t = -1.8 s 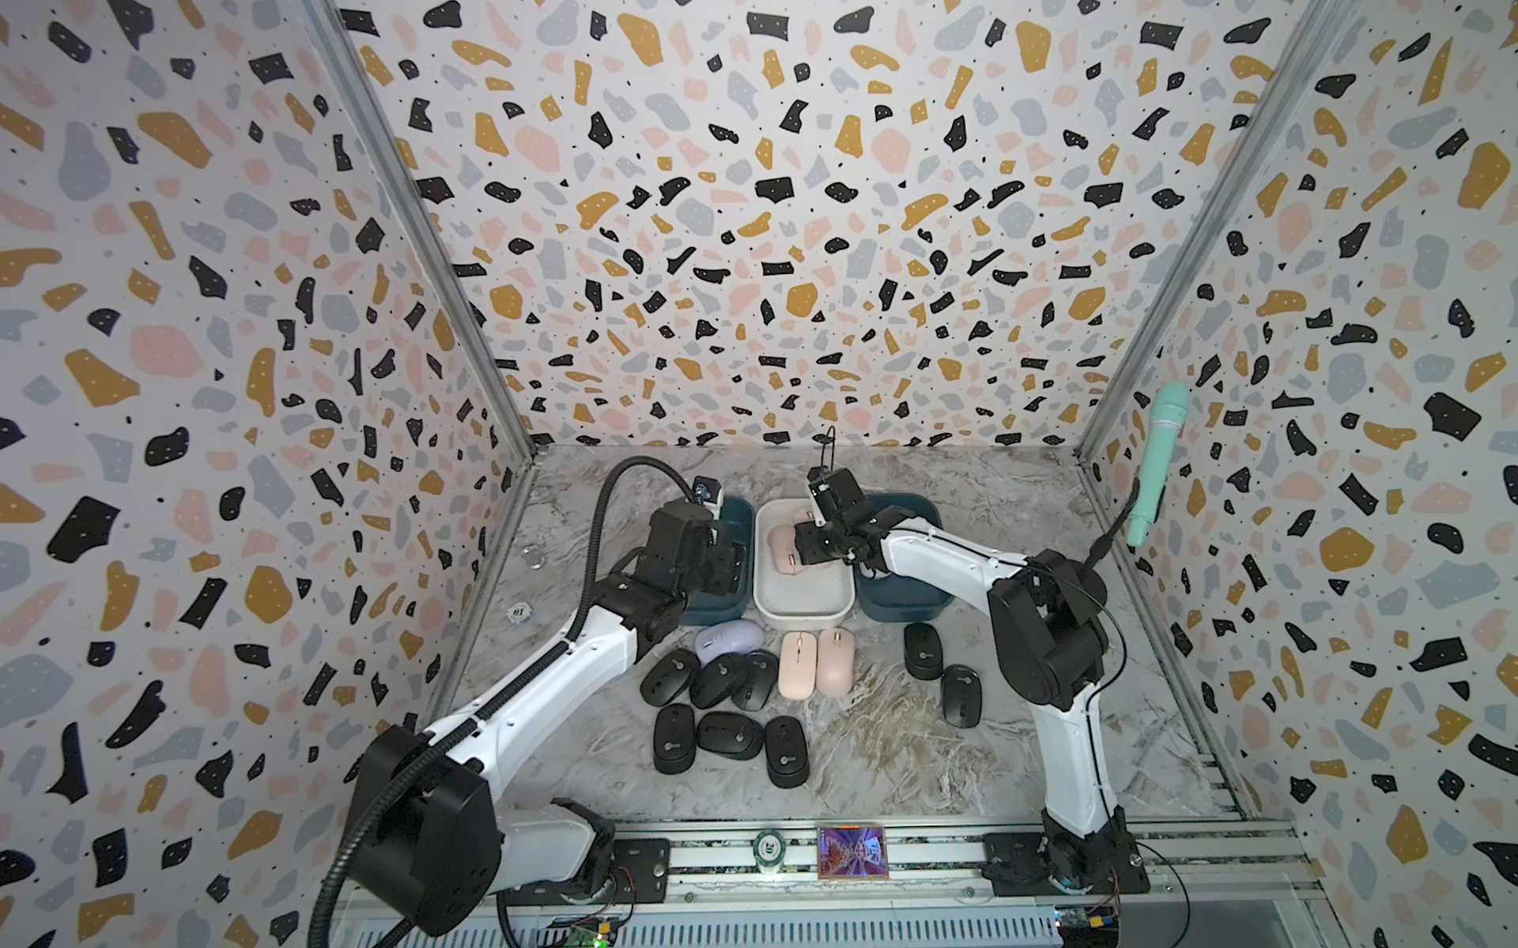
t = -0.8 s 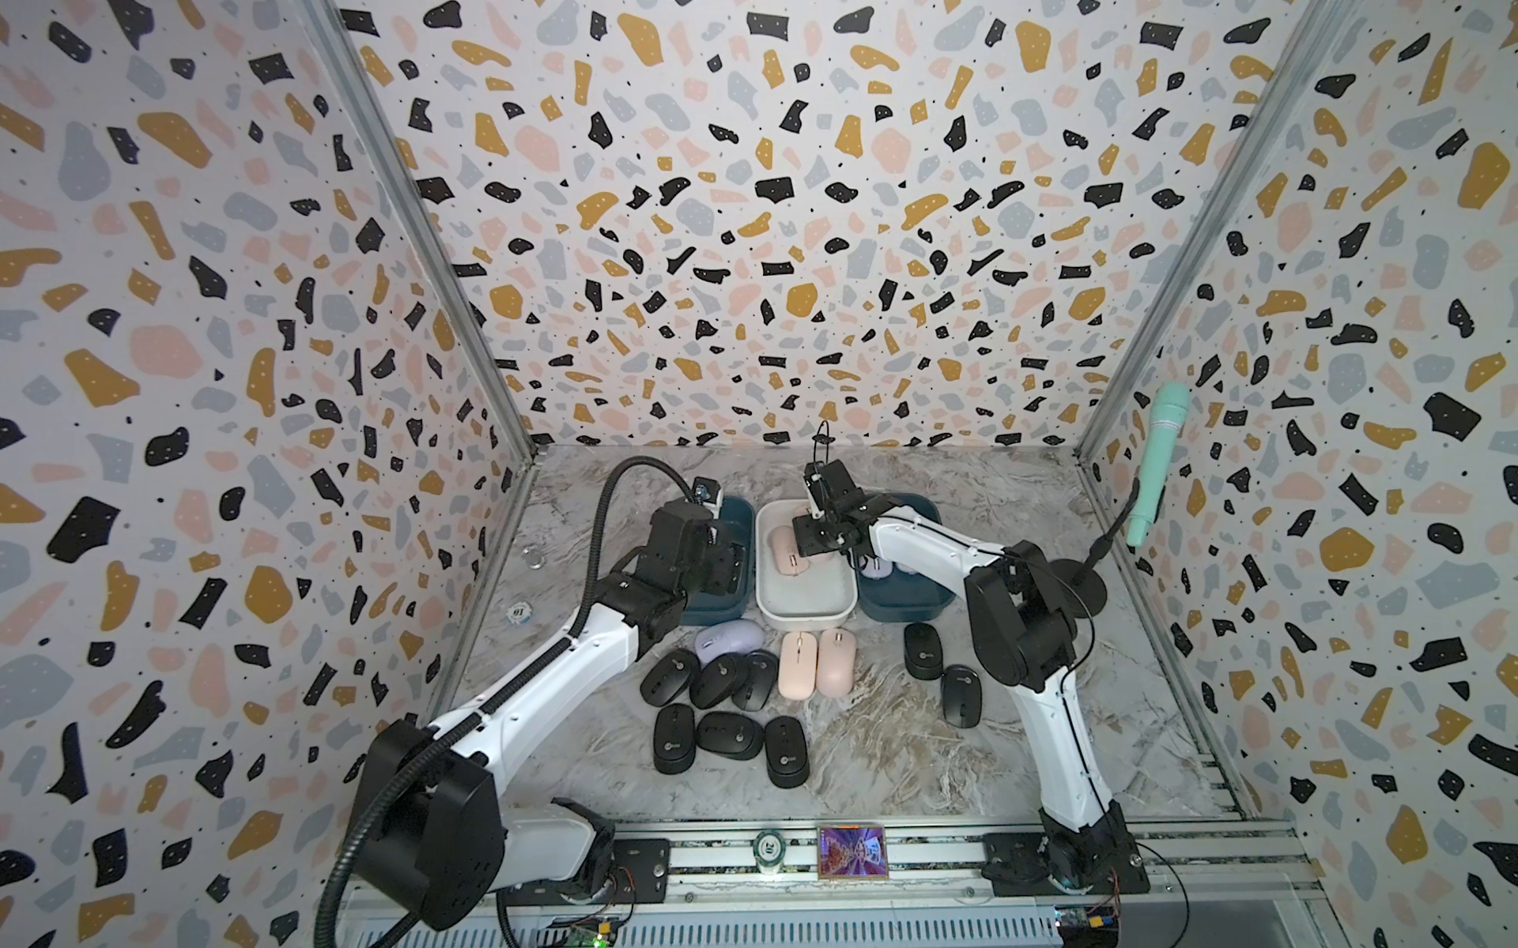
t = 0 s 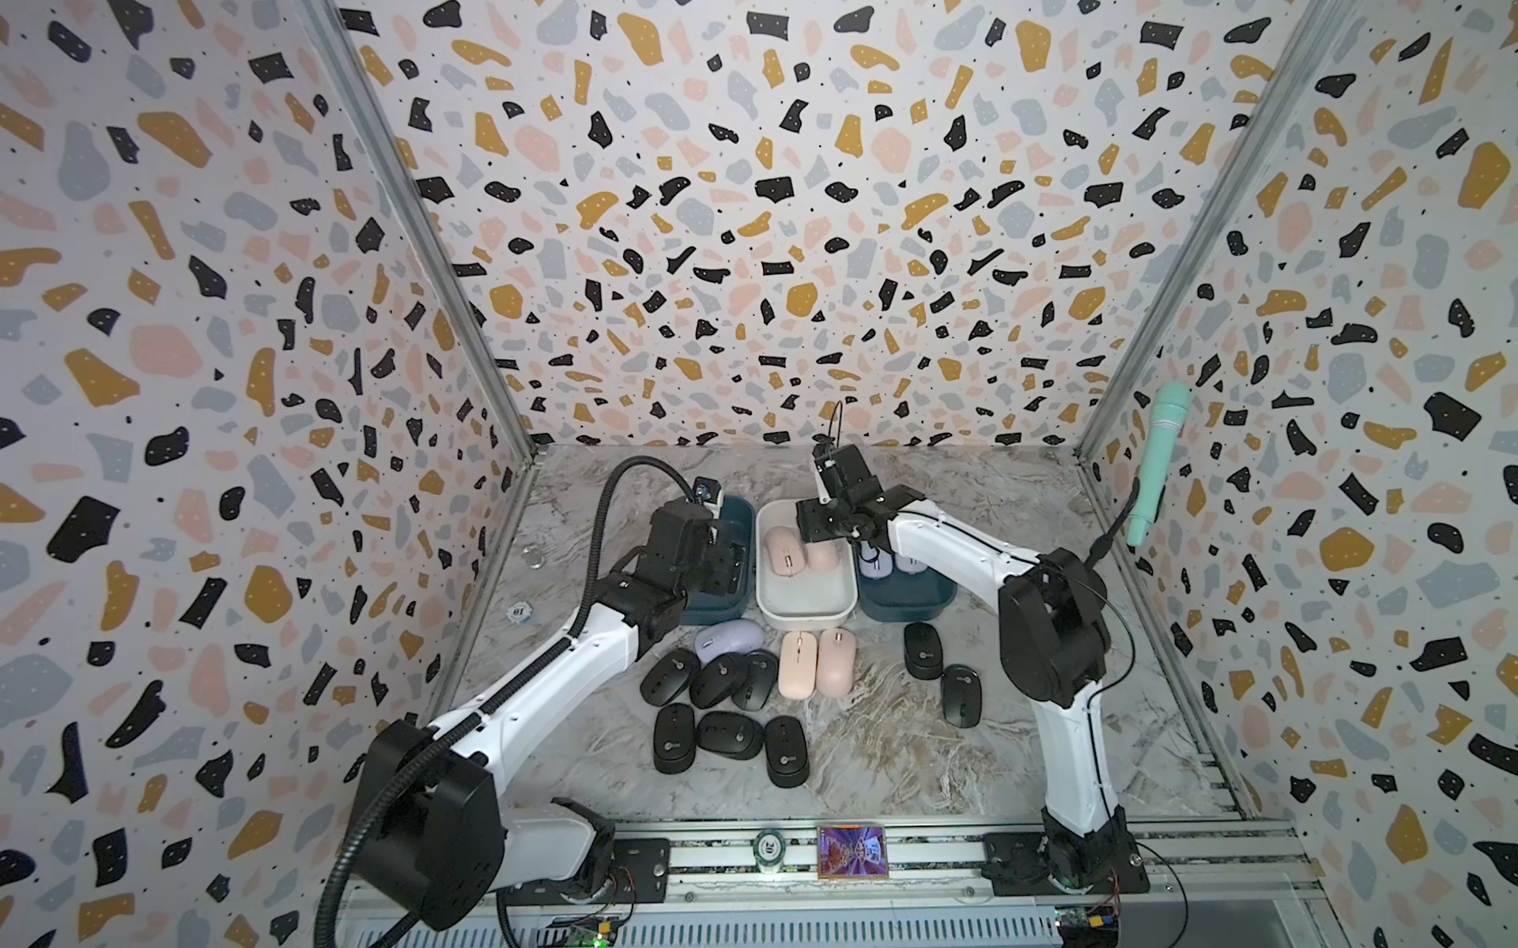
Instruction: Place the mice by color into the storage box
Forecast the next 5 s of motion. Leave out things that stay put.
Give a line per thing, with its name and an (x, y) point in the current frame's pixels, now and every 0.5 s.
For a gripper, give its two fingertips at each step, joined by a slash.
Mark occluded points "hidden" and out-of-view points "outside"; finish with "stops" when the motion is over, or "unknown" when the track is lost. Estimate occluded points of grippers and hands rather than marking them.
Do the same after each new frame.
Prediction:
black mouse: (961, 694) (961, 694) (961, 694) (961, 694) (961, 694) (961, 694) (961, 684) (950, 646) (861, 580) (754, 547) (725, 555)
robot's left gripper: (689, 538)/(737, 550) (689, 547)/(737, 554) (723, 590)/(768, 597) (721, 584)/(767, 592) (720, 578)/(767, 587) (720, 578)/(767, 587) (715, 584)/(762, 594) (698, 593)/(746, 605) (674, 591)/(723, 601) (633, 582)/(685, 583) (633, 585)/(685, 587)
robot's right gripper: (796, 520)/(830, 514) (836, 574)/(873, 567) (933, 639)/(975, 641) (942, 678)/(984, 681) (942, 693)/(983, 697) (940, 696)/(979, 700) (942, 697)/(979, 701) (934, 638)/(972, 642) (847, 585)/(882, 581) (726, 540)/(758, 533) (697, 570)/(728, 562)

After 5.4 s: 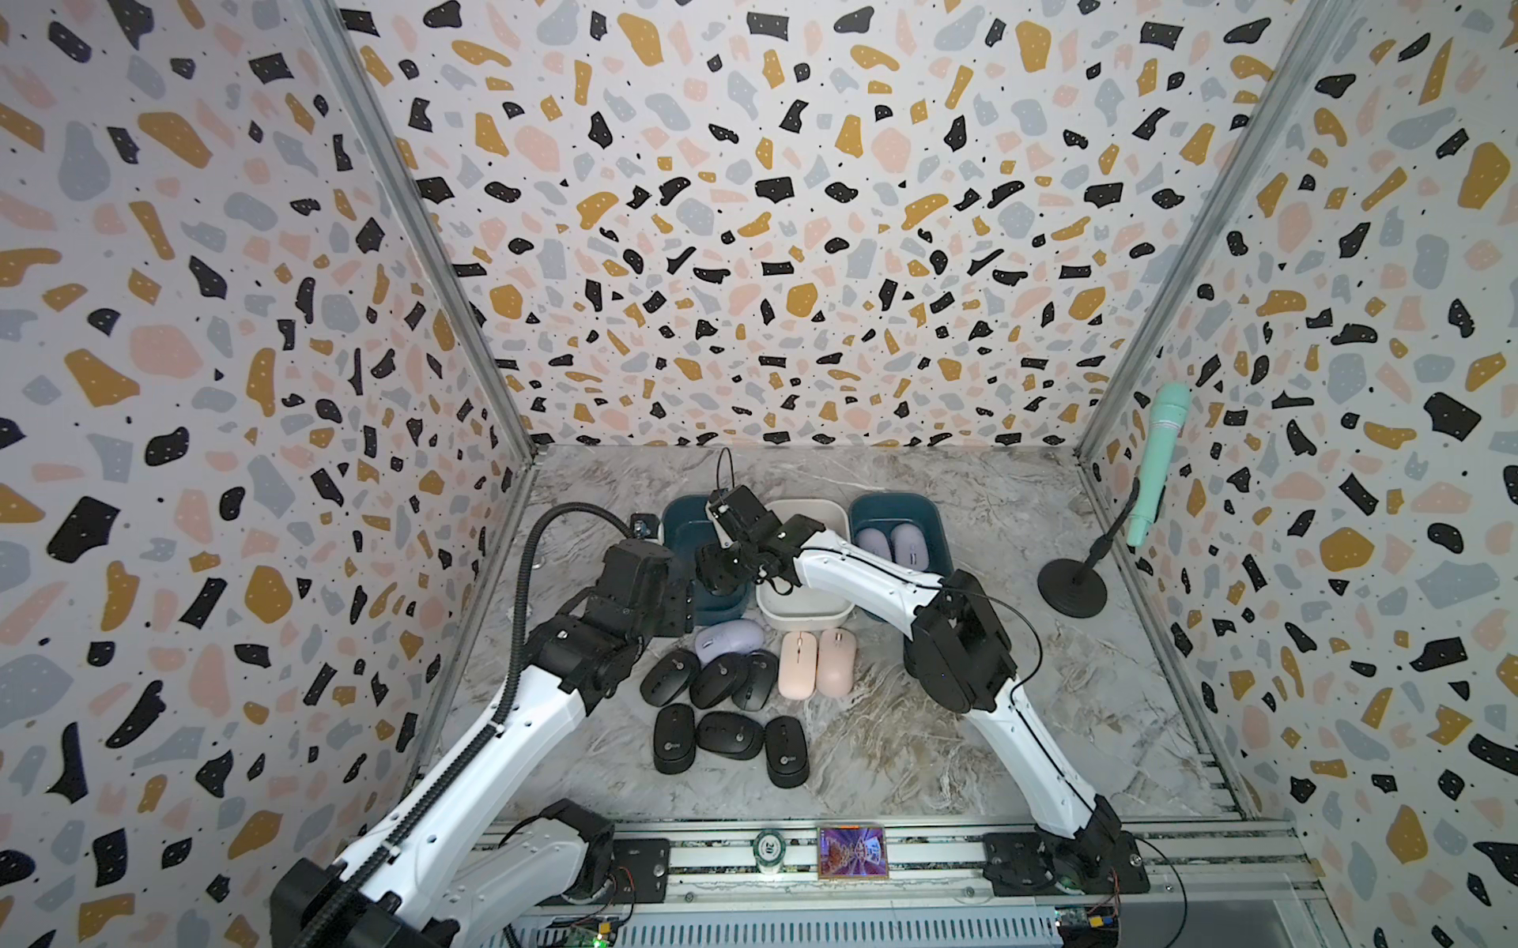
robot's left gripper: (632, 587)/(685, 589) (630, 588)/(683, 589) (630, 589)/(683, 591) (630, 591)/(682, 593) (645, 603)/(695, 604) (735, 688)/(782, 696) (768, 744)/(815, 751) (761, 759)/(808, 761) (771, 756)/(813, 759) stops
robot's right gripper: (695, 575)/(726, 567) (691, 574)/(723, 566) (690, 574)/(723, 567) (688, 572)/(721, 565) (740, 524)/(776, 516) (892, 558)/(930, 560) (902, 573)/(938, 574) (901, 576)/(936, 576) stops

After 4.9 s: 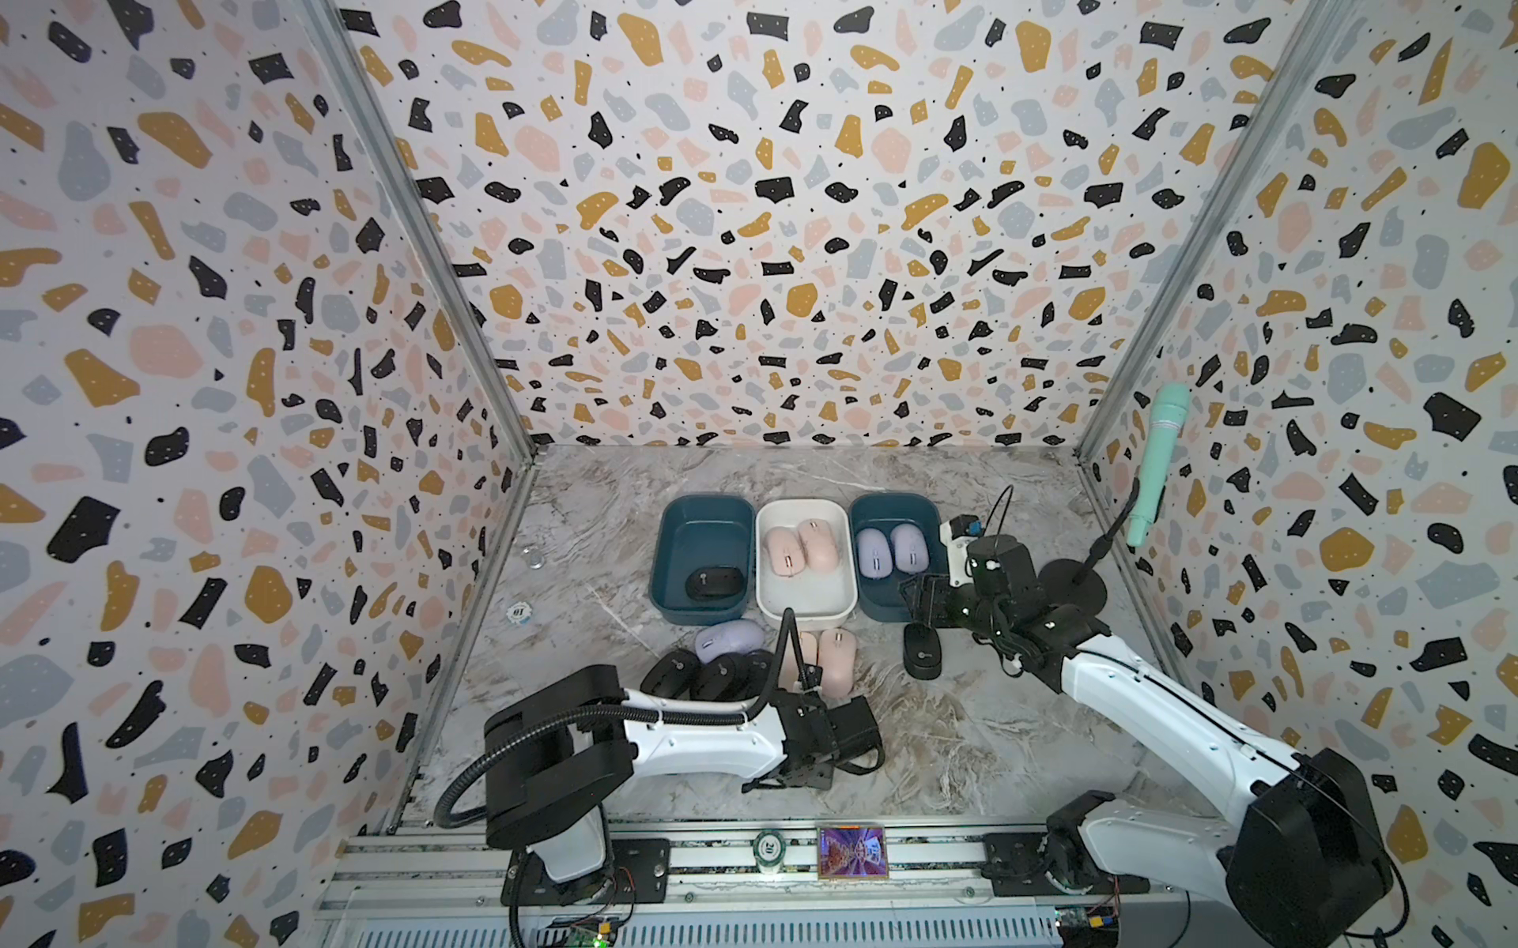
robot's left gripper: (776, 752)/(816, 762) (782, 731)/(816, 739) (788, 656)/(824, 659) (731, 602)/(767, 600) (699, 557)/(735, 555) (680, 541)/(714, 537) (685, 555)/(717, 551) (675, 566)/(706, 562) (668, 572)/(707, 567) (667, 553)/(707, 546) (671, 562)/(715, 559)

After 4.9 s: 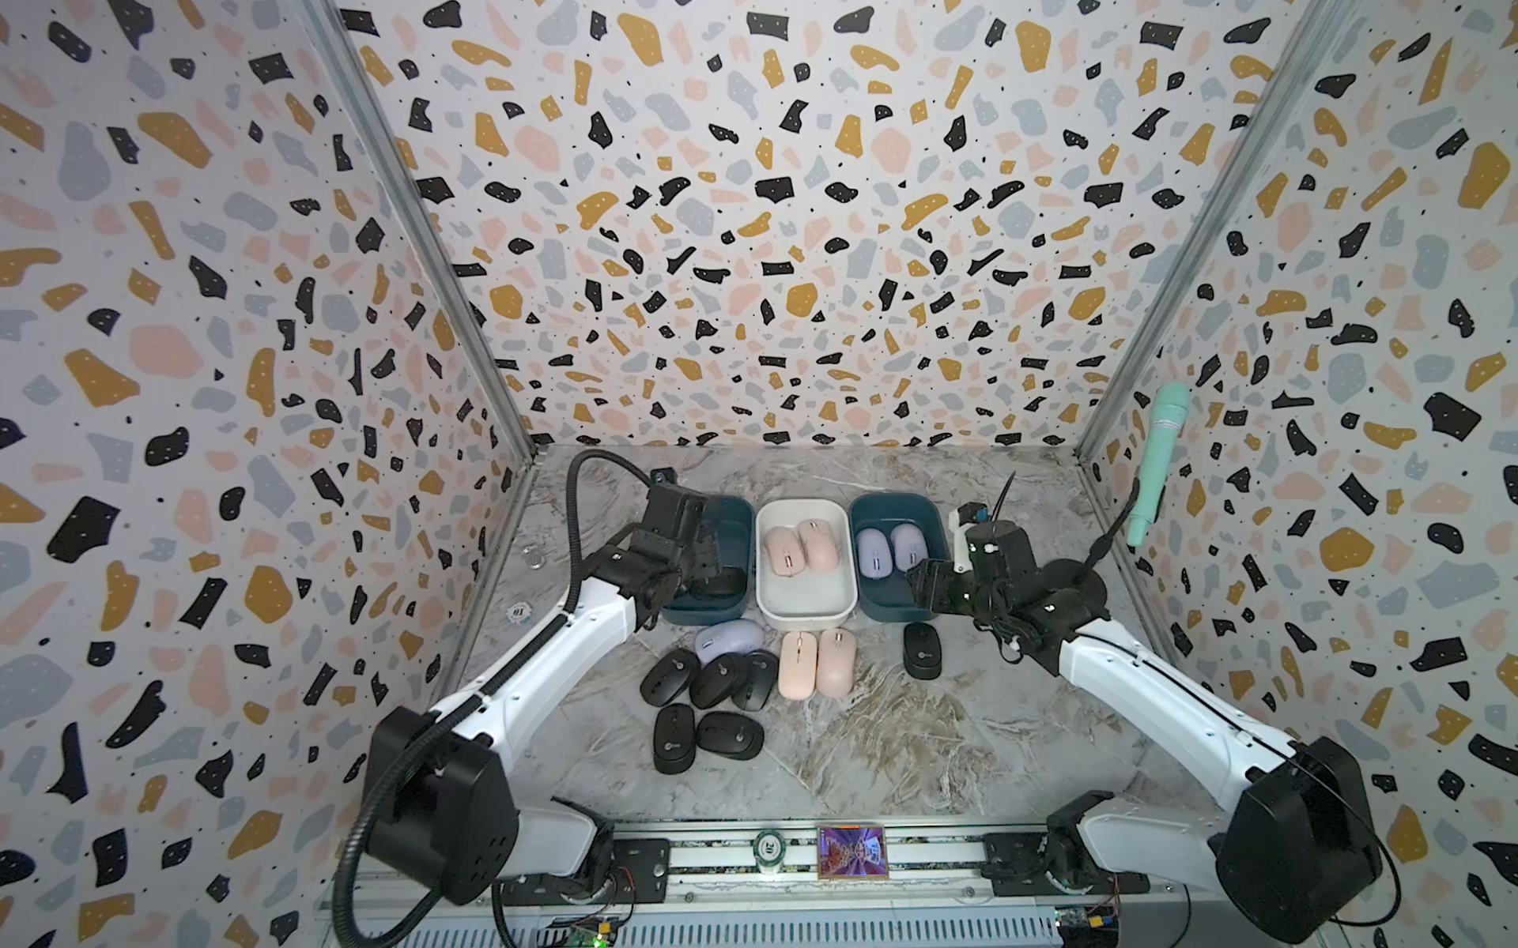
black mouse: (923, 649) (923, 649) (923, 649) (922, 649) (921, 648) (919, 645) (909, 640) (843, 599) (771, 560) (728, 555) (723, 550)
robot's left gripper: (666, 548)/(710, 543) (682, 593)/(727, 593) (670, 579)/(717, 576) (677, 579)/(723, 577) (680, 580)/(726, 580) (681, 581)/(727, 581) (677, 580)/(723, 579) (657, 572)/(703, 568) (637, 558)/(685, 548) stops
robot's right gripper: (908, 575)/(945, 578) (913, 599)/(951, 601) (913, 647)/(952, 650) (901, 650)/(940, 651) (905, 657)/(940, 657) (899, 654)/(934, 653) (889, 641)/(925, 639) (818, 581)/(852, 575) (739, 547)/(770, 539) (705, 575)/(733, 566) (692, 569)/(720, 561)

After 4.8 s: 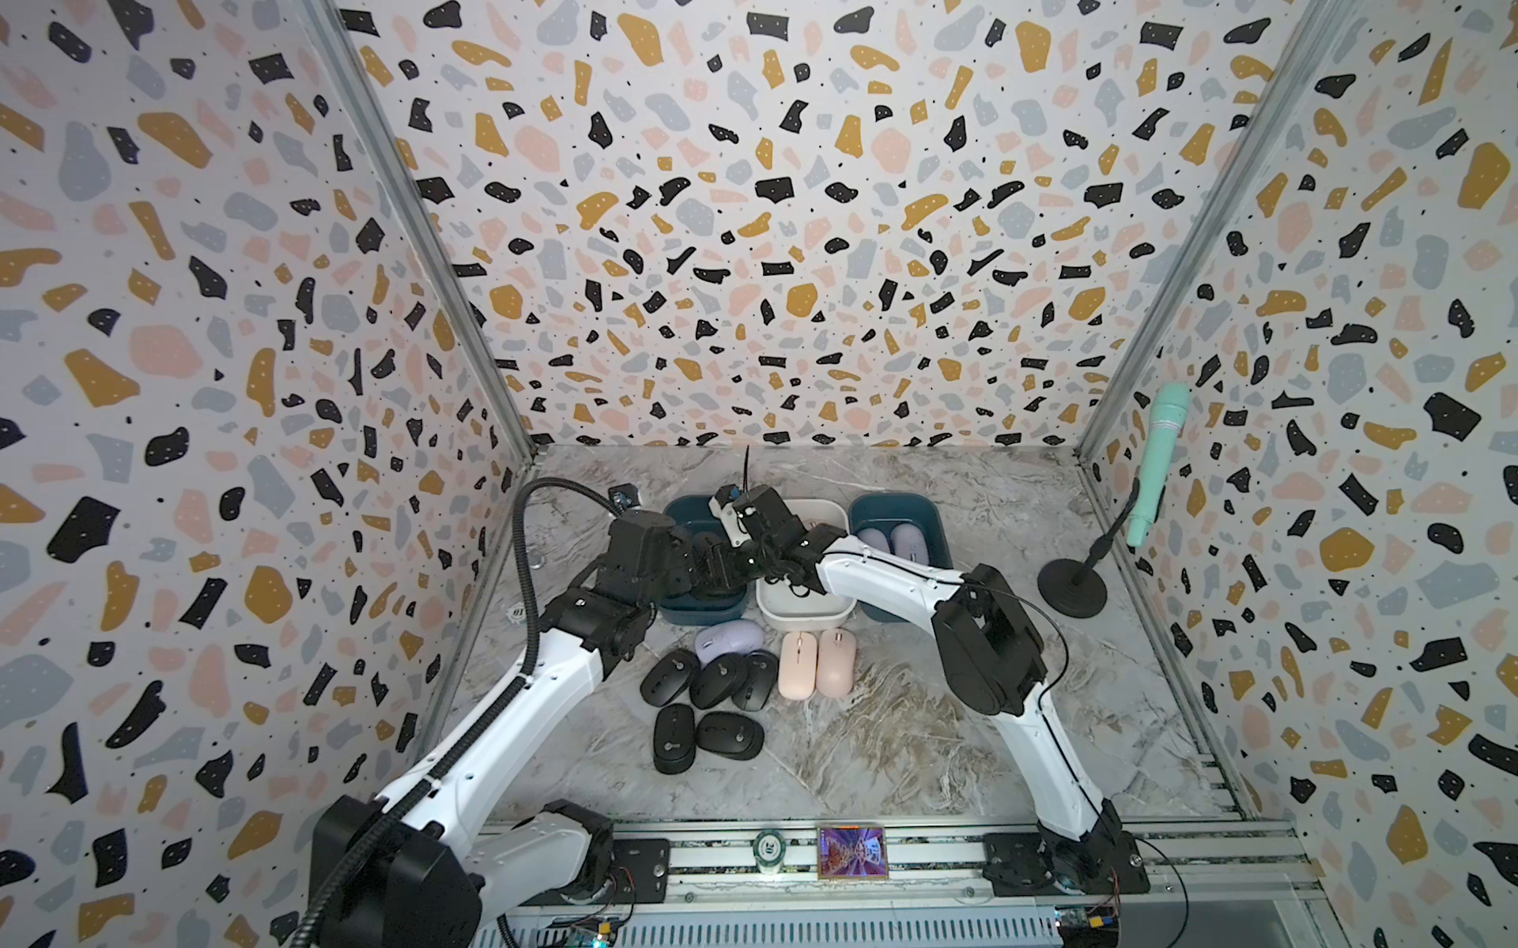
robot's left gripper: (632, 556)/(680, 545) (632, 557)/(680, 546) (628, 560)/(676, 549) (628, 560)/(676, 549) (648, 566)/(694, 560) (685, 574)/(728, 574) stops
robot's right gripper: (696, 569)/(724, 560) (690, 566)/(718, 558) (688, 563)/(720, 555) (694, 551)/(726, 542) (753, 558)/(788, 549) (827, 623)/(866, 618) (829, 646)/(869, 643) (826, 661)/(865, 657) stops

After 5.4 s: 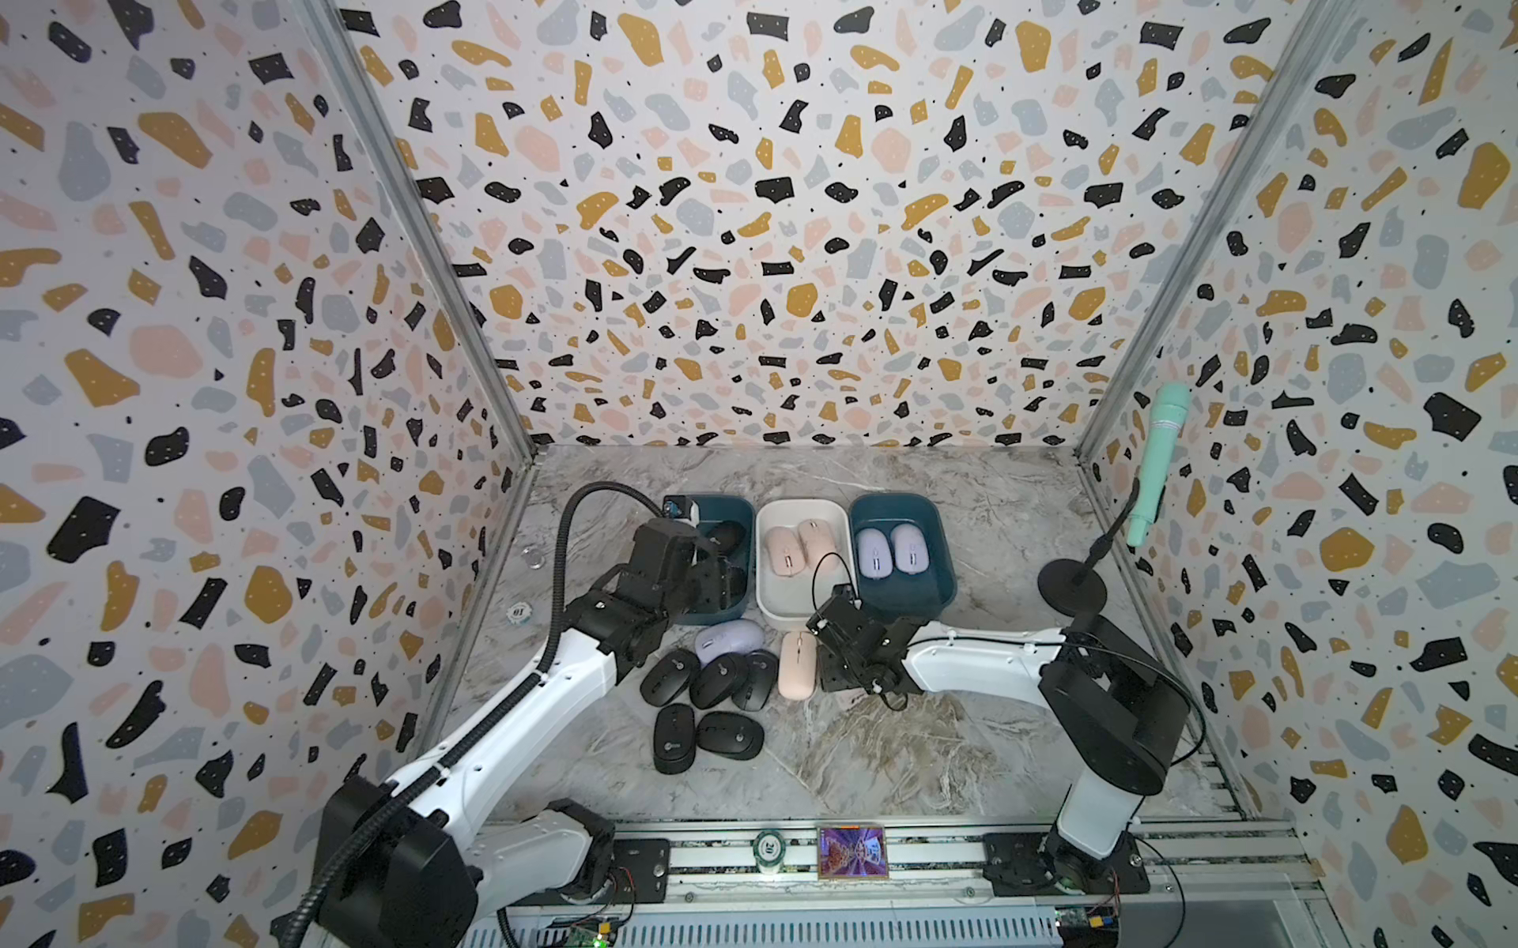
pink mouse: (835, 661) hidden hidden hidden hidden hidden (818, 588) (818, 590) (818, 590) (818, 590) hidden
robot's left gripper: (682, 568)/(727, 569) (682, 568)/(726, 568) (699, 577)/(742, 581) (716, 560)/(758, 569) (719, 541)/(761, 551) (720, 544)/(762, 555) (718, 547)/(760, 557) (715, 545)/(757, 556) (713, 544)/(755, 554) (704, 553)/(747, 562) (678, 559)/(724, 564)
robot's right gripper: (824, 667)/(857, 662) (835, 674)/(868, 669) (839, 662)/(873, 657) (841, 642)/(875, 637) (817, 575)/(850, 570) (803, 570)/(834, 565) (800, 582)/(831, 576) (799, 583)/(829, 578) (797, 584)/(831, 577) (795, 563)/(831, 555) (802, 611)/(841, 601)

